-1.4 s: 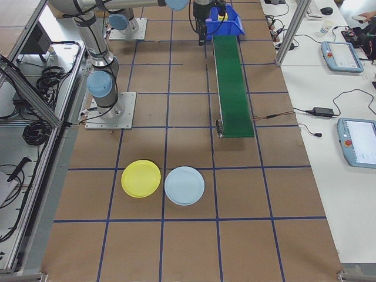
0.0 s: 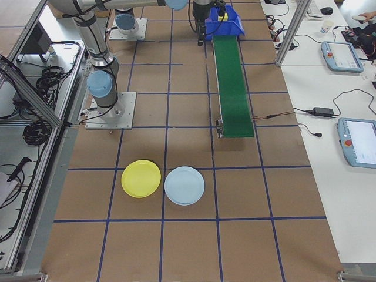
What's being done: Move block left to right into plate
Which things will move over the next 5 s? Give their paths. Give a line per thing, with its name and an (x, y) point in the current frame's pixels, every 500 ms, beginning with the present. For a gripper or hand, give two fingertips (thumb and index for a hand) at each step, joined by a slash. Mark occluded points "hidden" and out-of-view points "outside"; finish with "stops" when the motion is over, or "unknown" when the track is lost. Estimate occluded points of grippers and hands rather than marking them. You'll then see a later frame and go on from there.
robot's left gripper: outside/(203, 3) (208, 9)/(209, 15) (207, 14)/(209, 20) (204, 23)/(206, 27) (207, 25)/(207, 27) (213, 10)/(213, 11) (214, 2)/(214, 4) (221, 23)/(221, 29) (220, 30)/(220, 37) (224, 20)/(223, 28) (225, 0)/(221, 8)

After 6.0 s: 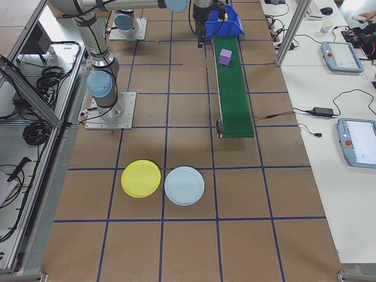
purple block: (225, 57) (226, 61) (226, 64) (227, 68) (227, 72) (228, 76) (228, 81) (229, 85) (230, 89) (230, 93) (231, 98)
yellow block: (223, 16) (223, 16) (223, 16) (223, 16) (222, 16) (222, 16) (218, 9) (214, 3) (216, 14) (219, 26) (221, 35)
robot's left gripper: (228, 4)/(216, 9) (229, 5)/(217, 10) (230, 9)/(219, 12) (231, 13)/(220, 16) (229, 17)/(218, 20) (224, 21)/(221, 22) (223, 9)/(220, 10) (216, 1)/(213, 3) (216, 21)/(213, 23) (223, 33)/(219, 35) (227, 32)/(218, 37)
robot's right gripper: (198, 35)/(200, 47) (198, 35)/(200, 47) (198, 35)/(200, 47) (198, 36)/(200, 48) (206, 46)/(206, 59) (230, 72)/(229, 86) (239, 77)/(236, 92) (237, 79)/(234, 94) (234, 81)/(230, 95) (233, 83)/(229, 97) (232, 93)/(230, 104)

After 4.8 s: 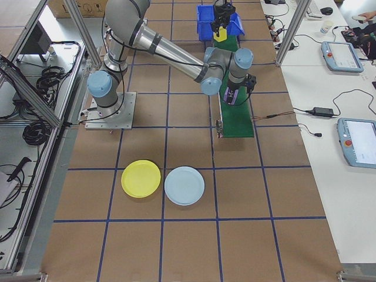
purple block: (231, 96) (232, 103) (232, 110) (214, 133) (197, 156) (184, 177) (182, 180) stops
yellow block: (220, 34) (222, 38) (223, 42) (224, 45) (224, 49) (224, 52) (225, 56) (226, 60) (227, 63) (227, 67) (228, 71)
robot's left gripper: (225, 34)/(220, 37) (229, 29)/(218, 35) (226, 16)/(216, 23) outside outside outside outside outside outside outside outside
robot's right gripper: (232, 89)/(229, 102) (233, 102)/(233, 104) (235, 111)/(235, 112) (221, 129)/(221, 130) (197, 158)/(197, 160) (187, 170)/(184, 188) (190, 167)/(186, 186) (213, 133)/(211, 150) (228, 105)/(229, 122) (234, 96)/(237, 112) (236, 94)/(239, 110)

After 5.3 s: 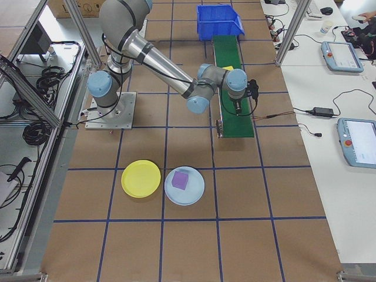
yellow block: (228, 73) (228, 79) (229, 84) (230, 89) (230, 94) (231, 99) (232, 104) (234, 111) (231, 119) (219, 130) (180, 147)
person's hand: (362, 21)/(358, 16) (362, 21)/(358, 16) (362, 21)/(358, 16) (362, 21)/(358, 16) (362, 21)/(358, 16) (362, 21)/(358, 16) (362, 21)/(358, 16) outside outside (369, 13)/(362, 8) (368, 11)/(362, 4)
robot's right gripper: (235, 93)/(238, 109) (236, 90)/(238, 106) (236, 88)/(237, 105) (235, 88)/(237, 105) (235, 88)/(236, 105) (234, 89)/(236, 105) (233, 92)/(235, 108) (231, 110)/(232, 113) (235, 117)/(235, 120) (215, 132)/(216, 135) (168, 150)/(168, 153)

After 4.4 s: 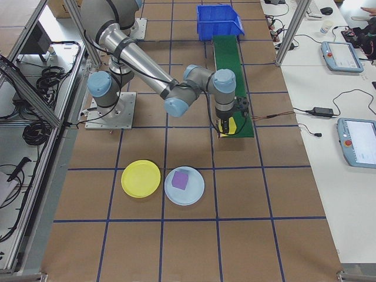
yellow block: (227, 126) (187, 144) (149, 162) (146, 164) (143, 166) (140, 168) stops
person's hand: (369, 14)/(362, 8) (368, 11)/(362, 5) (368, 9)/(362, 2) (367, 9)/(361, 2) (367, 9)/(361, 3) (367, 9)/(360, 3) (362, 16)/(355, 11) (360, 20)/(354, 15) (360, 21)/(355, 16) stops
robot's right gripper: (223, 128)/(224, 130) (177, 148)/(176, 151) (147, 156)/(145, 164) (142, 160)/(136, 178) (152, 152)/(148, 170) (186, 109)/(183, 125) (201, 53)/(200, 65) (196, 33)/(195, 45) (197, 31)/(196, 43) stops

